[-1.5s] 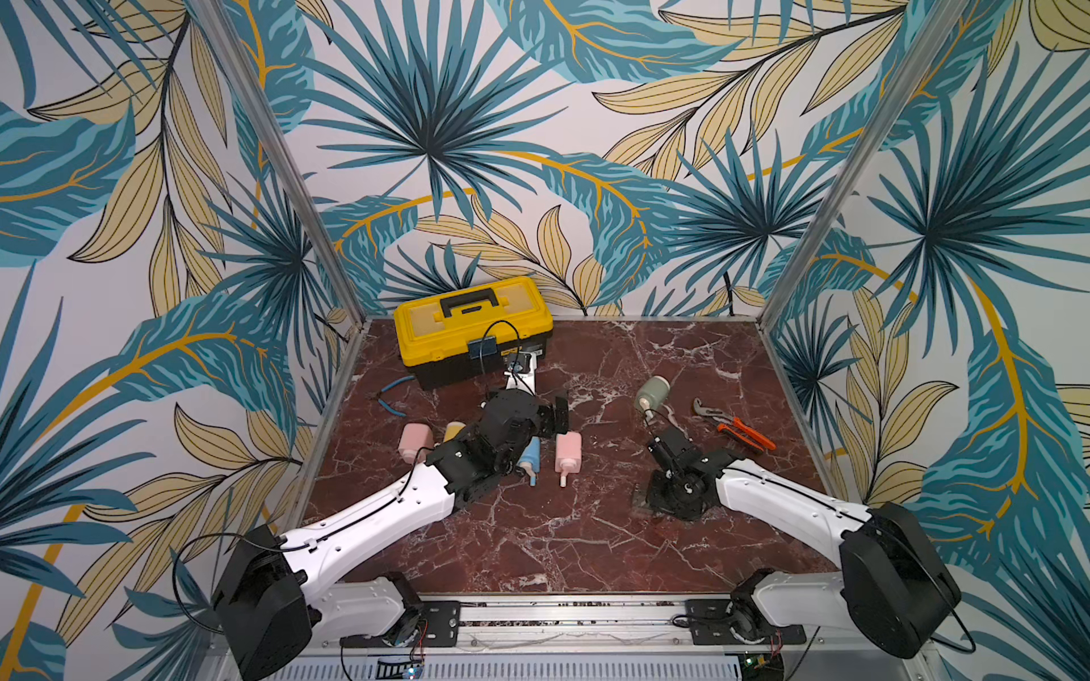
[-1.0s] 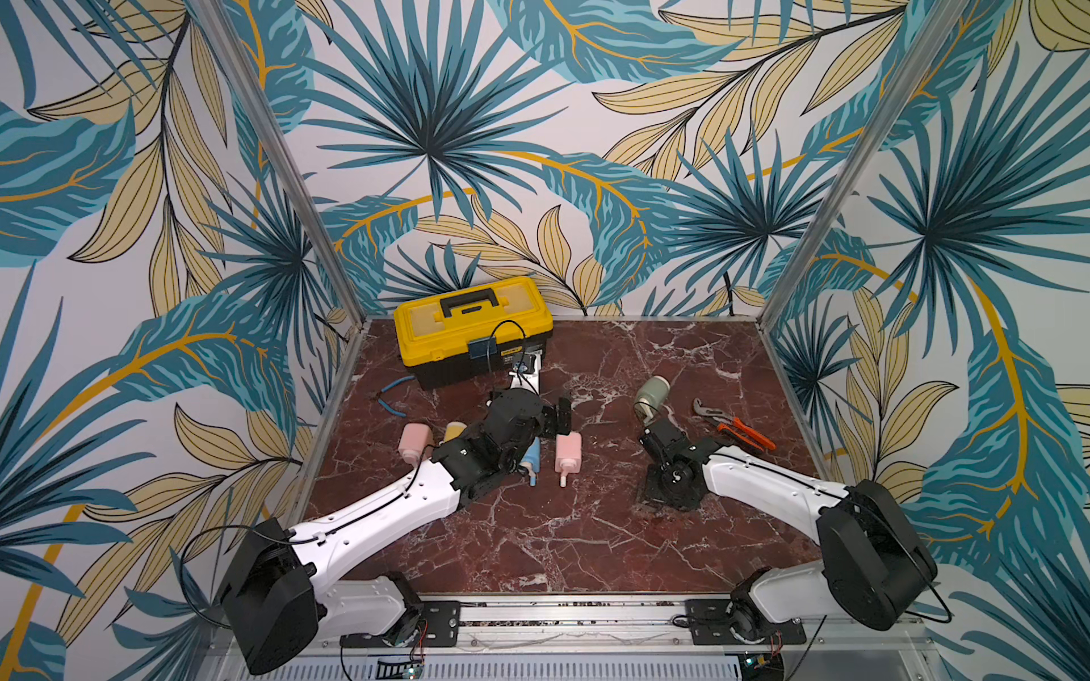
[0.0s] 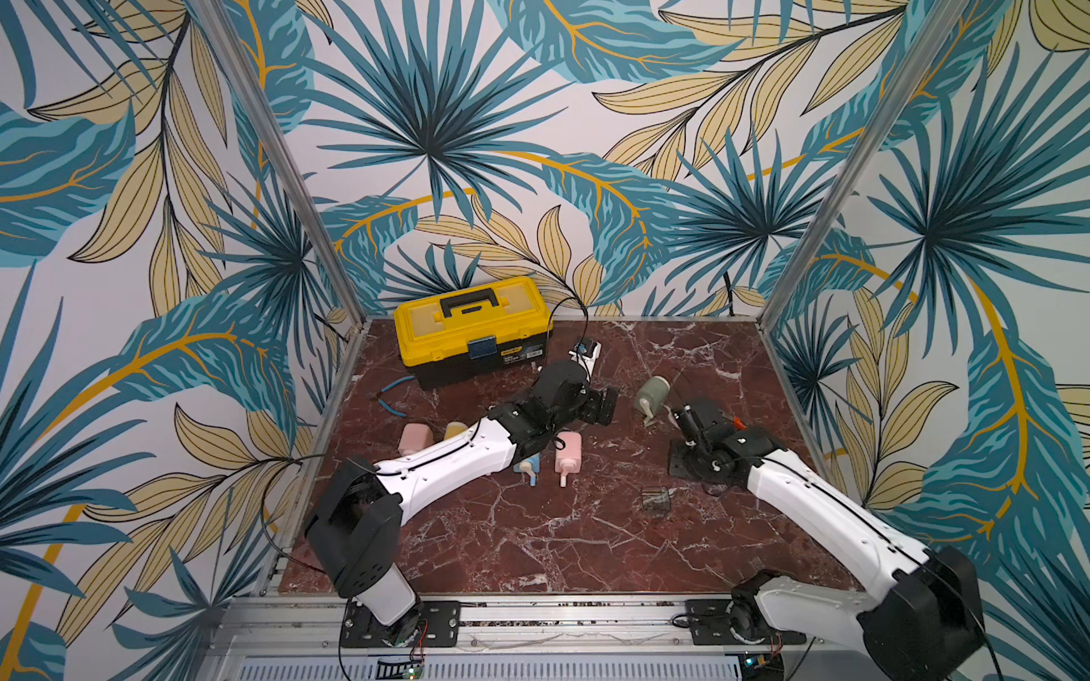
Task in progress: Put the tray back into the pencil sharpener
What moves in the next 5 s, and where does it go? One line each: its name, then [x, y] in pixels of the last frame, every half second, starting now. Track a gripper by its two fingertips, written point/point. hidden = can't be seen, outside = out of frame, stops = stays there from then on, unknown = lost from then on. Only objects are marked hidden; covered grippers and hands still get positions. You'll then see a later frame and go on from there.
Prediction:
green pencil sharpener: [652, 395] [652, 395] [652, 395] [652, 395] [654, 392] [655, 393] [636, 441] [619, 486] [617, 497] stops
robot's left gripper: [576, 374]/[617, 390] [627, 374]/[663, 397] [639, 375]/[672, 396] [638, 386]/[663, 402] [643, 390]/[661, 404] [649, 379]/[666, 399] [626, 435]/[638, 461] [615, 481]/[622, 508] [614, 490]/[620, 517] stops
robot's right gripper: [671, 462]/[692, 466] [726, 446]/[749, 456] [733, 447]/[756, 458] [733, 449]/[756, 459] [733, 451]/[756, 461] [730, 452]/[753, 462] [706, 464]/[727, 471] [676, 483]/[694, 489] [668, 485]/[686, 490] stops

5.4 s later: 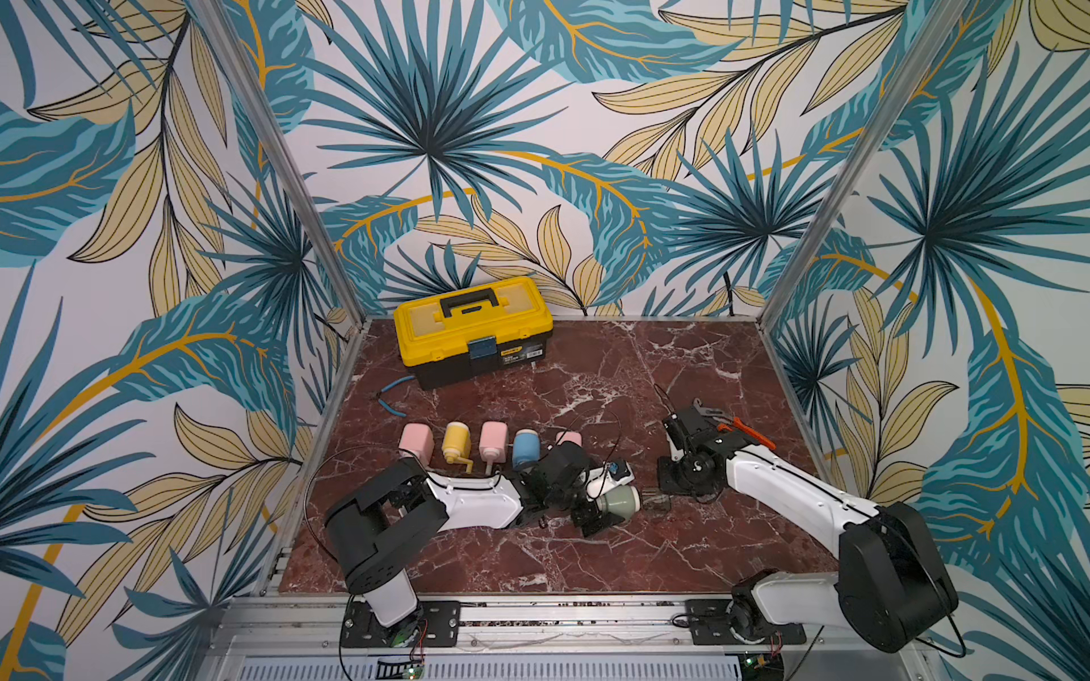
robot's right gripper: [660, 485]/[675, 486] [664, 498]/[675, 499] [662, 501]/[668, 501] [653, 504]/[655, 504] [650, 506]/[652, 506] [654, 514]/[664, 514] [644, 507]/[649, 507] [636, 505]/[646, 505] [655, 503]/[666, 505] [637, 508]/[646, 510] [635, 508]/[644, 512]

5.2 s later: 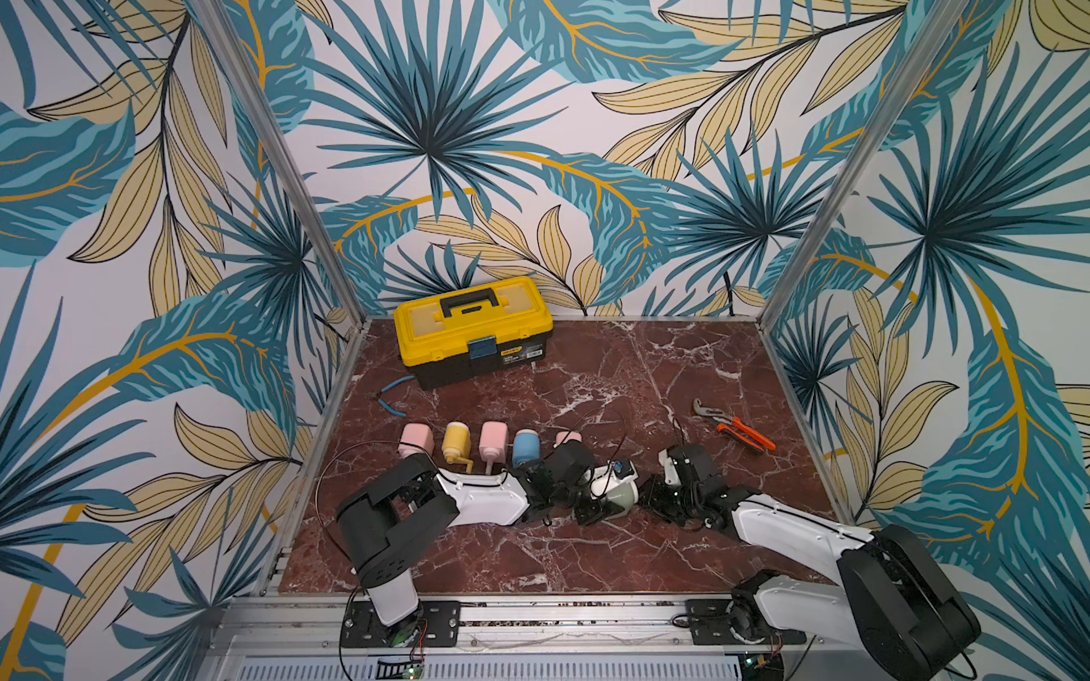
green pencil sharpener: [618, 492] [630, 481] [628, 462] [613, 454] stops
robot's left gripper: [613, 486]/[622, 511] [619, 481]/[633, 504] [615, 457]/[638, 471] [605, 444]/[631, 452] [601, 452]/[626, 458] [594, 451]/[634, 462] [562, 441]/[607, 453] [438, 409]/[487, 409] [381, 419]/[430, 411] [390, 423]/[435, 418] [401, 416]/[445, 415]
robot's right gripper: [628, 499]/[636, 504] [671, 495]/[684, 503] [692, 496]/[708, 504] [692, 492]/[707, 499] [694, 494]/[710, 502] [695, 496]/[711, 503] [701, 490]/[720, 497] [727, 448]/[751, 455] [717, 433]/[758, 443] [699, 409]/[738, 415] [689, 407]/[726, 411]

